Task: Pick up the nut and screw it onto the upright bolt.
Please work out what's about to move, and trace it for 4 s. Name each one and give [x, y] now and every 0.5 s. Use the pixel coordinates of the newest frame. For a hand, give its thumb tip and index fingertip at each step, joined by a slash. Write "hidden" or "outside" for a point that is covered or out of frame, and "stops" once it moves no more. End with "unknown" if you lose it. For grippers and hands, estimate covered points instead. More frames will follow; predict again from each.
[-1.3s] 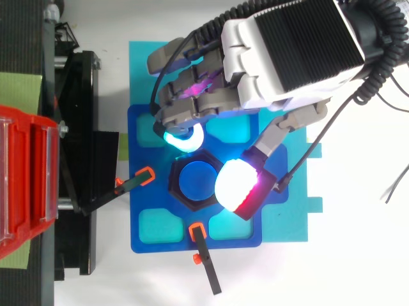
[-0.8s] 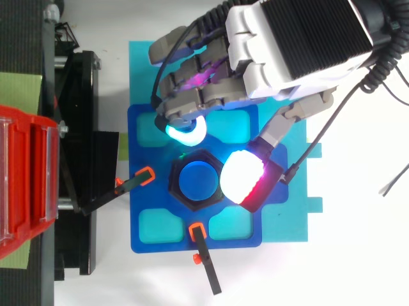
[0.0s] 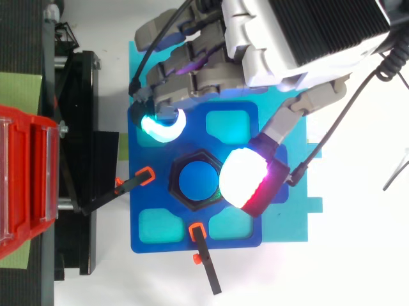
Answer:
five-fingered robot hand with glowing fingertips: [236, 188]/[164, 131] [299, 187]/[210, 109] [374, 176]/[269, 73] [401, 170]/[291, 55] [401, 171]/[290, 63] [401, 172]/[292, 76] [403, 173]/[296, 78] stops

